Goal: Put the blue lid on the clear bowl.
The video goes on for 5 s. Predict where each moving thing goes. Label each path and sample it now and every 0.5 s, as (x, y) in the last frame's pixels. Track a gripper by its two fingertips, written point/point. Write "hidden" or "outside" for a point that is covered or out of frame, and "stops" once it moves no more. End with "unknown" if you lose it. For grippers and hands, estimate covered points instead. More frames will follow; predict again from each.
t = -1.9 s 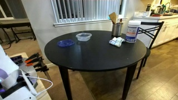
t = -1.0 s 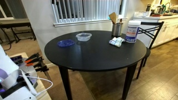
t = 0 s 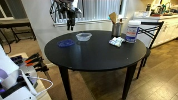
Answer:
gripper: (72, 30)/(69, 30) (73, 33)/(70, 33) (75, 33)/(72, 33) (78, 40)/(75, 38) (77, 43)/(73, 41) (76, 42)/(72, 40) (75, 41)/(71, 39) (71, 44)/(67, 43) (73, 45)/(69, 44) (76, 45)/(71, 44) (78, 45)/(72, 45)

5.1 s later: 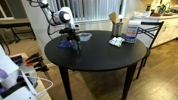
blue plastic lid: (66, 44) (65, 44) (63, 45) (63, 46) (62, 46) (61, 45) (63, 41) (68, 35) (74, 29) (78, 26) (81, 25)
gripper: (78, 45)/(72, 45) (78, 45)/(71, 45) (77, 45)/(70, 45) (74, 45)/(70, 46) (72, 45)/(71, 45) (70, 45)/(69, 45) (70, 39)/(69, 39) (76, 30)/(75, 30) (83, 23)/(82, 23) (86, 23)/(86, 23) (89, 24)/(88, 24)

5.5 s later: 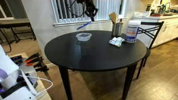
blue plastic lid: (85, 25) (89, 23) (89, 26) (89, 27) (89, 28) (88, 29) (87, 31) (85, 33) (84, 33) stops
gripper: (94, 21)/(93, 21) (97, 19)/(97, 19) (97, 23)/(97, 23) (97, 24)/(97, 24) (97, 24)/(97, 24) (95, 26)/(95, 26) (95, 29)/(94, 29) (92, 32)/(92, 32) (91, 32)/(91, 32) (91, 34)/(90, 33) (93, 34)/(89, 32)

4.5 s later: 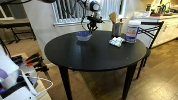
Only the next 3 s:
gripper: (91, 34)/(90, 33) (93, 34)/(89, 32) (95, 32)/(89, 30) (96, 28)/(89, 27) (96, 25)/(89, 25) (93, 27)/(89, 27) (91, 28)/(90, 28)

